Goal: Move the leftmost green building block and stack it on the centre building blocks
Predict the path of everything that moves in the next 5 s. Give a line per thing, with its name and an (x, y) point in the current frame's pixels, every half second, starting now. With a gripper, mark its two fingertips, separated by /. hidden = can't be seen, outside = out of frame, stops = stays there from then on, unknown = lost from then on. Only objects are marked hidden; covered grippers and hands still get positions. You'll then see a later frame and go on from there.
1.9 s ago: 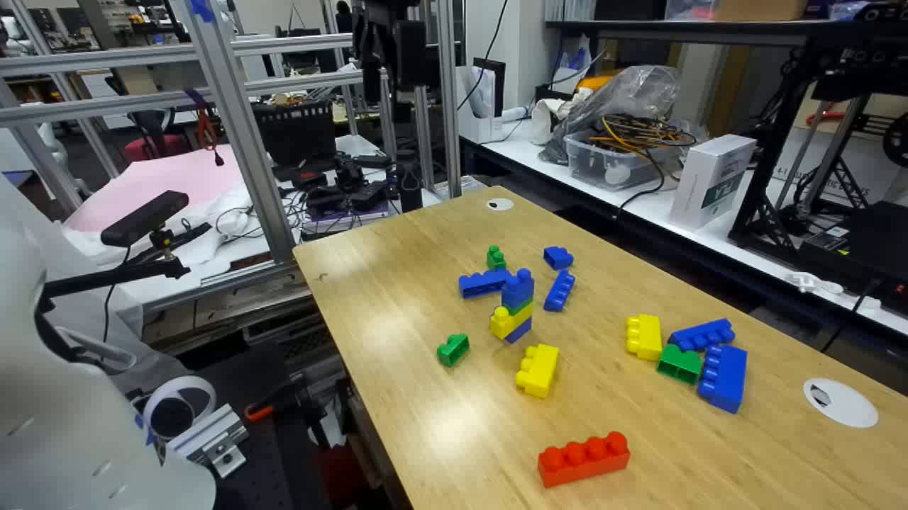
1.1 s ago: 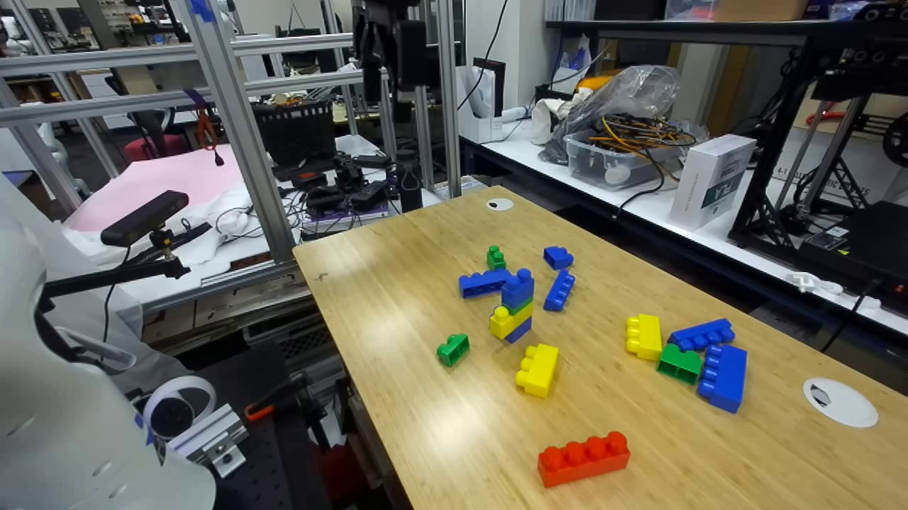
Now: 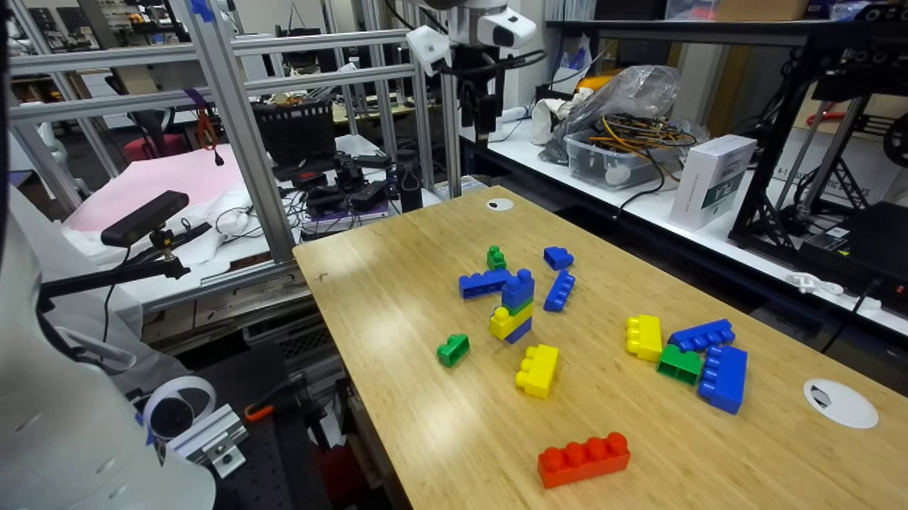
gripper: (484, 150)/(469, 128) (504, 190)/(489, 171) (506, 188)/(490, 168) (502, 207)/(487, 188) (494, 228)/(478, 211) (490, 239)/(475, 225) (495, 244)/(480, 232) (503, 251)/(489, 238) (505, 255)/(493, 241) (504, 262)/(491, 247) (499, 267)/(486, 252)

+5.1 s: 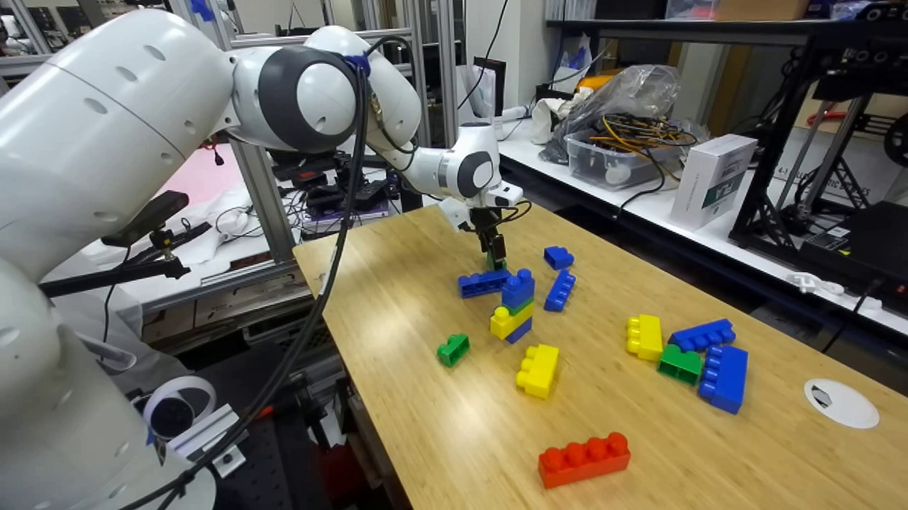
small green block: (495, 262) (494, 261) (499, 244) (491, 208) (491, 228) (490, 247) (488, 261) (485, 272) (487, 280) (494, 285) (500, 289)
gripper: (498, 267)/(486, 252) (495, 267)/(486, 255) (500, 249)/(492, 237) (491, 210)/(486, 200) (487, 235)/(488, 226) (484, 256)/(492, 246) (482, 270)/(493, 257) (475, 281)/(489, 268) (477, 290)/(494, 277) (491, 294)/(507, 279) (493, 294)/(509, 279)

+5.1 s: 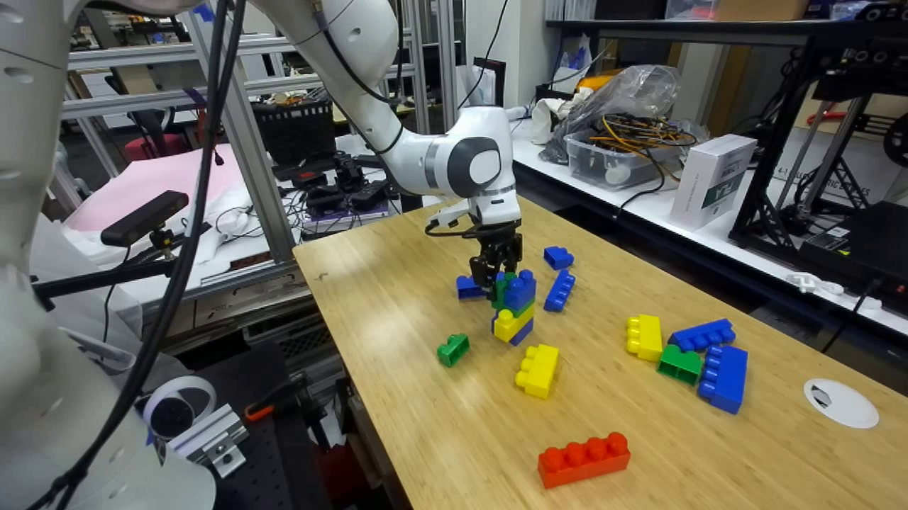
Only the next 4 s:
small green block: (502, 290) (508, 300) (513, 301) (516, 302) stops
gripper: (494, 299)/(510, 284) (500, 309)/(515, 294) (502, 309)/(517, 294) (510, 313)/(523, 296) (510, 312)/(523, 295) (504, 307)/(520, 285) (500, 279)/(511, 257) (504, 240)/(499, 218) (517, 224)/(496, 205)

